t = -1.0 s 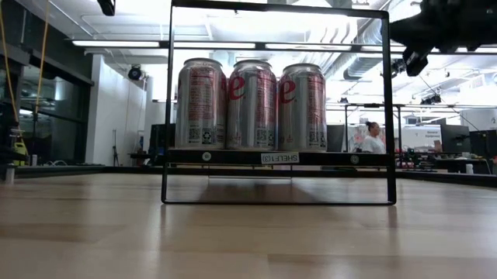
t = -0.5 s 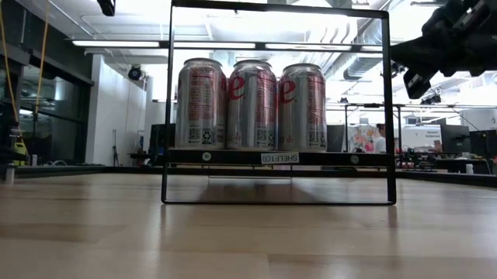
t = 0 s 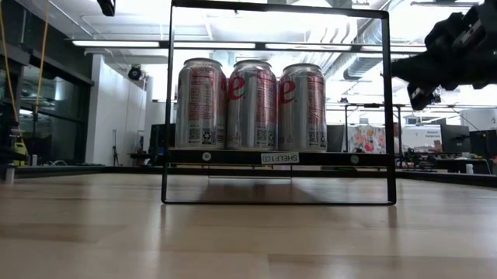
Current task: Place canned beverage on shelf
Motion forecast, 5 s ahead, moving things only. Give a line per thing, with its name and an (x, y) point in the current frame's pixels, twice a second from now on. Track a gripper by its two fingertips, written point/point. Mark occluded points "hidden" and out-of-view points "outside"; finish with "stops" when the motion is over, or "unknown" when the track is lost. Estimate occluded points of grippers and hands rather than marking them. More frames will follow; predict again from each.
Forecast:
robot's left gripper: outside outside outside outside outside (129, 75)/(129, 75) (128, 99)/(128, 99) stops
robot's right gripper: (385, 69)/(385, 69) (384, 85)/(384, 85) stops

